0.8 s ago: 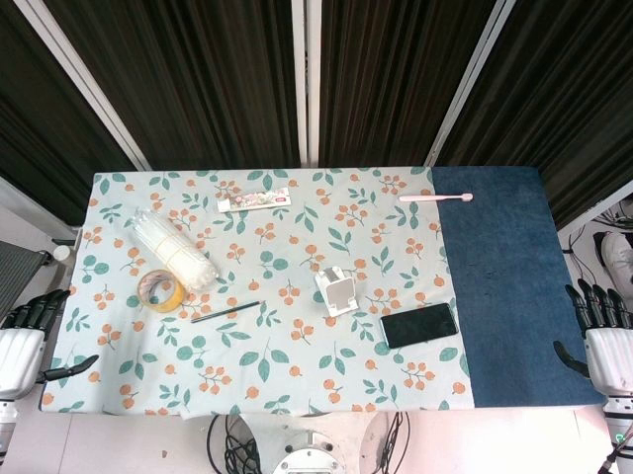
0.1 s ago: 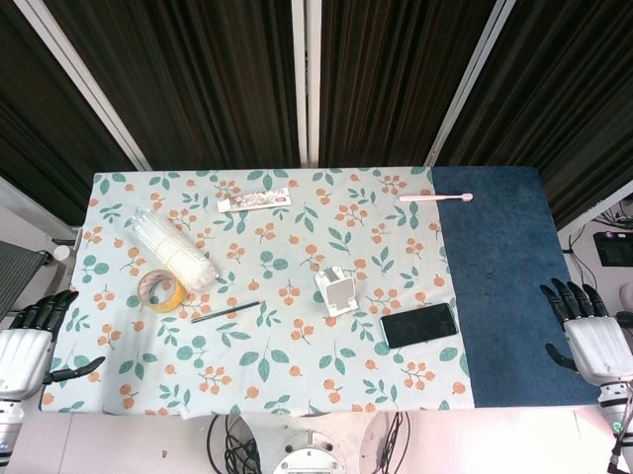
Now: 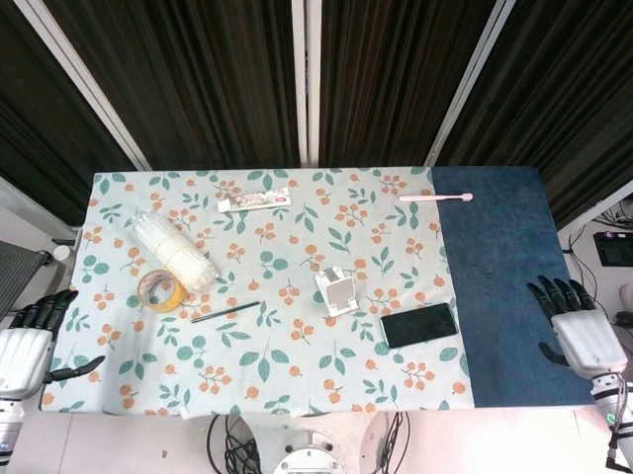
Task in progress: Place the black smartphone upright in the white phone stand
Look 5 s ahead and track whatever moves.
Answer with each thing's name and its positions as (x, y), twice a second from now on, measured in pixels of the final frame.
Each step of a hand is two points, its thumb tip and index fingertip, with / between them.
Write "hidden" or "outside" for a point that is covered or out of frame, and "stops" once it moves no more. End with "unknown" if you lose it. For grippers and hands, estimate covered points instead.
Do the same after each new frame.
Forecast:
black smartphone: (418, 325) (418, 325) (418, 325) (418, 325) (418, 325) (418, 325) (418, 326) (417, 325) (417, 321) (417, 299) (410, 274)
right robot hand: (539, 343)/(527, 283) (484, 339)/(465, 286) (438, 337)/(413, 289) (432, 342)/(408, 293) (429, 341)/(408, 299) (429, 341)/(410, 305) (428, 341)/(410, 306) (427, 340)/(409, 305) (425, 337)/(410, 302) (426, 315)/(413, 279) (424, 290)/(408, 253)

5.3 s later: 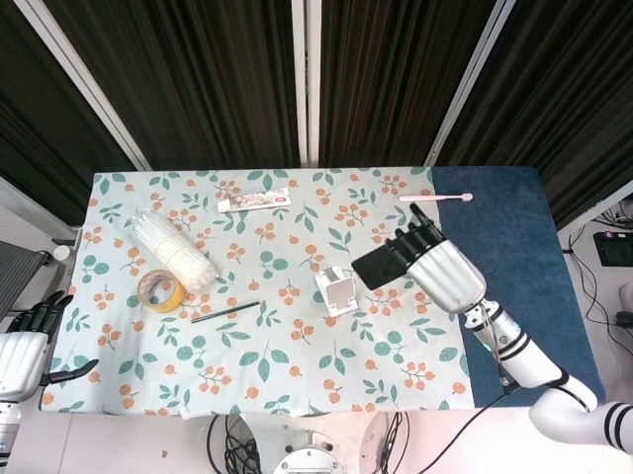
black smartphone: (390, 260) (370, 259) (359, 268) (347, 279) (345, 284) stops
left robot hand: (98, 360)/(73, 295) (98, 359)/(73, 295) (96, 361)/(70, 297) (92, 362)/(65, 298) (88, 364)/(59, 300) (84, 365)/(55, 301) stops
right robot hand: (410, 273)/(387, 243) (394, 257)/(345, 268) (379, 260)/(334, 281) (365, 269)/(324, 286) (362, 274)/(322, 289) (361, 276)/(321, 291) (360, 276)/(319, 291) (357, 276)/(317, 291) (359, 274)/(315, 282) (363, 272)/(298, 291) (435, 281)/(418, 261)

